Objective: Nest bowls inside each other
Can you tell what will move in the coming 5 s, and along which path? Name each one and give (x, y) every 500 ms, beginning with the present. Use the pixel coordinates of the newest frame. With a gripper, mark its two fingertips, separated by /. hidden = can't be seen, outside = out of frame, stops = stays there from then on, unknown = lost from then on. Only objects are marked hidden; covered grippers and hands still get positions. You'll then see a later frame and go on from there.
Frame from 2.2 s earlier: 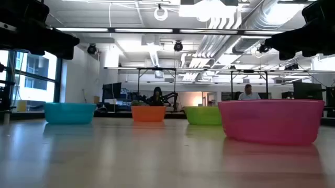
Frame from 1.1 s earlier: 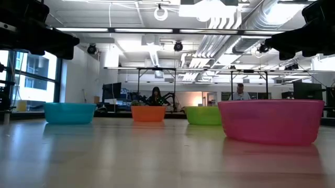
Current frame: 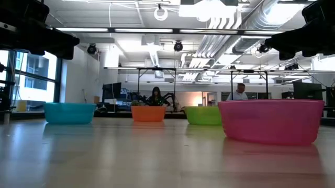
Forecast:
robot's left gripper: (78, 41)/(73, 39) (77, 28)/(72, 24) (77, 3)/outside (86, 15)/(83, 9) (86, 16)/(83, 11) (85, 8)/outside (94, 24)/(88, 10) (97, 20)/(91, 8) (97, 30)/(91, 19) stops
robot's right gripper: (270, 40)/(265, 43) (270, 40)/(265, 43) (270, 40)/(265, 43) (270, 40)/(265, 43) (266, 24)/(262, 31) outside/(265, 9) (255, 4)/(253, 12) (245, 25)/(248, 30) (247, 22)/(248, 26) outside (236, 2)/(238, 6)

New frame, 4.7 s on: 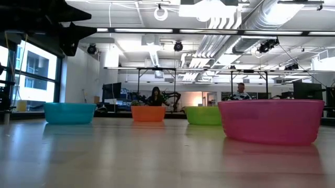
robot's left gripper: (97, 30)/(92, 18) (96, 22)/(90, 9) (99, 28)/(97, 16) (98, 39)/(96, 29) (97, 46)/(96, 36) stops
robot's right gripper: outside (247, 17)/(250, 21) (260, 32)/(264, 35) (284, 48)/(290, 50) (300, 81)/(308, 82) (288, 83)/(296, 85) (287, 92)/(291, 93) (285, 101)/(289, 101) (284, 110)/(287, 110) (284, 114)/(285, 114) (283, 113)/(283, 113)

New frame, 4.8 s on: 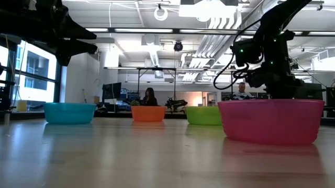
yellow bowl: hidden (252, 104) (239, 98) (216, 88) (206, 93) (205, 100) (204, 105) (201, 112) stops
robot's left gripper: (98, 48)/(97, 39) (97, 49)/(97, 40) (97, 50)/(97, 41) (96, 53)/(96, 44) (96, 53)/(96, 44) (96, 53)/(96, 44) (96, 53)/(96, 44) (96, 52)/(95, 43) (96, 52)/(95, 43) (96, 59)/(99, 51) (99, 70)/(100, 67)
robot's right gripper: (283, 113)/(284, 113) (280, 111)/(280, 111) (245, 84)/(245, 84) (229, 89)/(229, 89) (220, 96)/(220, 96) (220, 101)/(220, 101) (218, 101)/(219, 101) (214, 99)/(221, 102) (206, 93)/(209, 94) (197, 84)/(199, 87) (164, 24)/(165, 29)

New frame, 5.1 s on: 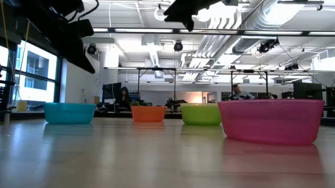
teal bowl: (70, 113) (70, 113) (70, 113) (70, 113) (70, 113) (70, 113) (70, 113) (78, 113) (96, 97) (137, 66) (161, 70)
robot's left gripper: (95, 73)/(94, 72) (96, 78)/(94, 79) (89, 62)/(84, 62) (75, 78)/(70, 76) (83, 92)/(78, 90) (89, 101)/(85, 99) (88, 109)/(85, 108) (88, 109)/(88, 109) (99, 95)/(99, 94) (131, 69)/(131, 69) (151, 76)/(151, 76)
robot's right gripper: (164, 15)/(165, 20) outside outside outside outside outside outside outside outside outside outside

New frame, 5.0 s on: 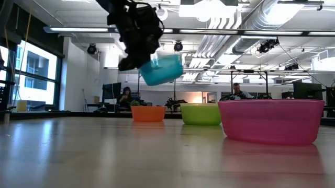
yellow bowl: (201, 113) (201, 113) (201, 113) (201, 113) (201, 113) (199, 113) (196, 111) (194, 110) (193, 109) (193, 111) (194, 112)
green bowl: (202, 115) (202, 115) (202, 115) (202, 115) (201, 115) (199, 115) (197, 114) (195, 113) (193, 112) (194, 113) (194, 115)
teal bowl: (161, 70) (193, 65) (199, 78) (200, 90) (202, 96) (199, 106) (197, 106) (194, 106) (193, 107) (193, 109) (194, 110)
robot's left gripper: (151, 76)/(151, 76) (182, 69)/(182, 69) (187, 84)/(187, 84) (186, 88)/(186, 88) (188, 94)/(188, 94) (183, 101)/(183, 101) (181, 101)/(181, 101) (182, 104)/(182, 104) (181, 102)/(184, 101) (171, 87)/(176, 87) (151, 89)/(153, 90)

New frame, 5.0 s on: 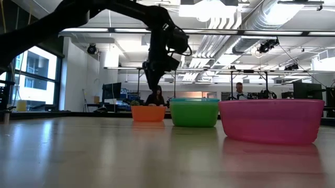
orange bowl: (148, 113) (148, 113) (148, 113) (148, 113) (148, 113) (149, 113) (150, 112) (152, 111) (160, 97) (169, 82) (195, 75)
robot's left gripper: (151, 89)/(153, 90) (148, 92)/(149, 92) (148, 97)/(149, 95) (149, 106)/(150, 105) (150, 106)/(151, 105) (152, 108)/(153, 107) (151, 115)/(151, 114) (151, 110)/(151, 110) (154, 96)/(154, 96) (166, 88)/(166, 88) (188, 84)/(188, 84)

